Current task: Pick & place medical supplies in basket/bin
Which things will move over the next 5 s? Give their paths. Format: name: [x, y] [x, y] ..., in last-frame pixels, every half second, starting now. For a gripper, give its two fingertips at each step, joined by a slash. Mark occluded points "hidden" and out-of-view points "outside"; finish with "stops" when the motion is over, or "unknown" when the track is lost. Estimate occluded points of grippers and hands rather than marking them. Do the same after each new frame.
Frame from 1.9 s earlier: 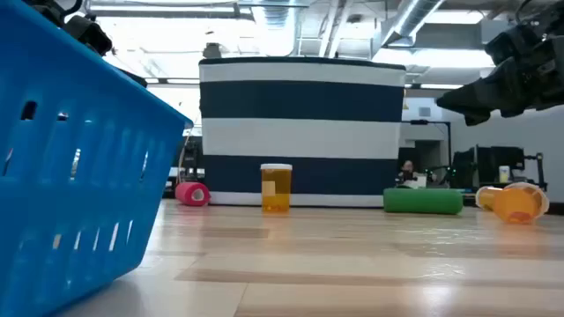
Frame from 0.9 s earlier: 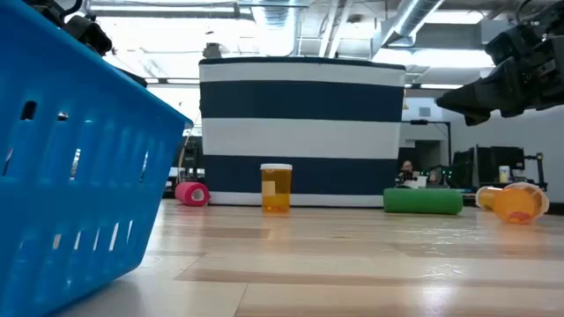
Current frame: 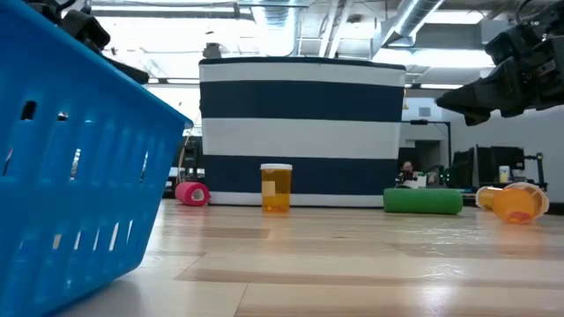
robot's left gripper: [148, 70]/[148, 70] [154, 65]/[154, 64] [160, 24]/[159, 23] [167, 42]/[165, 33] [173, 62]/[173, 41] [176, 61]/[174, 35] [176, 55]/[171, 25] outside outside outside outside
robot's right gripper: [443, 101]/[437, 105] [443, 101]/[437, 105] [443, 101]/[437, 105] [442, 102]/[436, 105] [440, 97]/[435, 102] [433, 67]/[429, 78] [436, 63]/[433, 76] [456, 5]/[442, 34] outside/[451, 6] outside outside/[506, 24]

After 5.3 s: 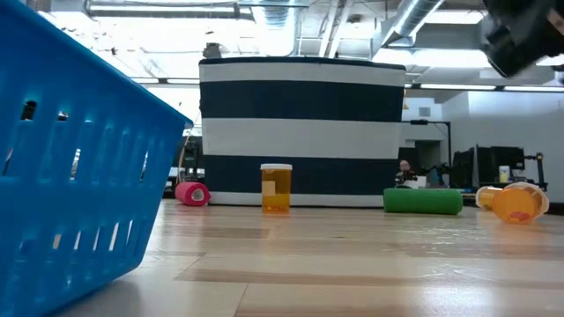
large amber pill bottle with white cap: [520, 203] [520, 203] [520, 203] [520, 203] [521, 203] [528, 204] [533, 205] [519, 163] [501, 110] [483, 56] hidden
robot's right gripper: [522, 53]/outside [491, 145]/outside [485, 192]/outside [482, 218]/[562, 229] [486, 216]/[561, 225] [500, 219]/outside [506, 220]/outside [521, 222]/[562, 226] [504, 198]/[544, 204] [455, 64]/[495, 93] outside

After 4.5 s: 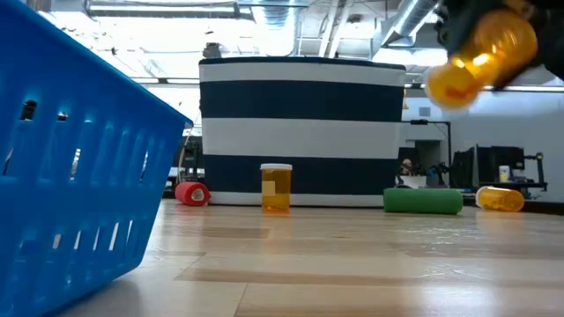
robot's right gripper: [455, 64]/[495, 93] outside outside outside outside outside outside/[133, 36] outside/[483, 27] [466, 50]/[509, 55] [494, 70]/[544, 73] [474, 90]/[516, 93]

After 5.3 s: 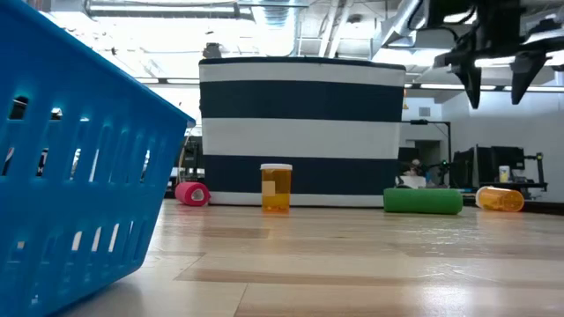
amber pill bottle with white cap: [500, 199] [500, 199] [500, 199] [500, 199] [500, 199] [501, 199] [501, 199] [496, 199] [495, 194] [502, 169] [483, 133]
robot's right gripper: [474, 108]/[513, 103] [471, 129]/[504, 120] [499, 152]/[543, 148] [481, 171]/[520, 166] [488, 190]/[524, 180] [486, 199]/[519, 186] [491, 210]/[524, 198] [489, 209]/[513, 201] [489, 205]/[510, 199] [498, 177]/[521, 172] [472, 141]/[494, 142]

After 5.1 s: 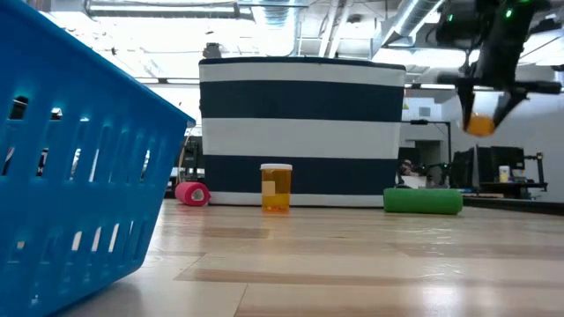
amber pill bottle with white cap: [478, 125] [455, 77] [438, 34] [418, 3] hidden hidden hidden [93, 13] [35, 194] [26, 207] [26, 207]
robot's right gripper: [465, 129]/[486, 132] [441, 75]/[459, 86] [427, 22]/[444, 40] outside outside outside outside outside outside/[126, 67] outside/[154, 29] [233, 89]/[278, 119]

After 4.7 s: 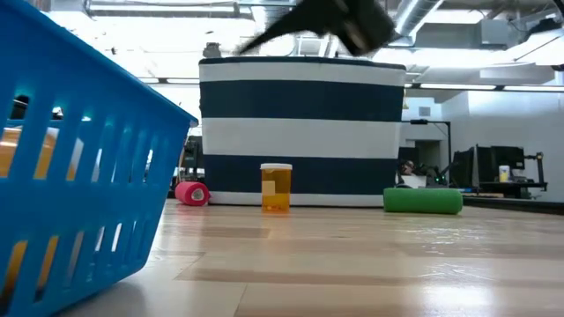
robot's right gripper: [185, 4]/[238, 64] [247, 112]/[293, 135] [255, 136]/[306, 155] [258, 148]/[304, 164] [255, 164]/[303, 178] [256, 178]/[300, 190] [261, 180]/[303, 190] [263, 181]/[301, 190] [258, 171]/[295, 181] [265, 172]/[294, 180] [267, 173]/[297, 180]

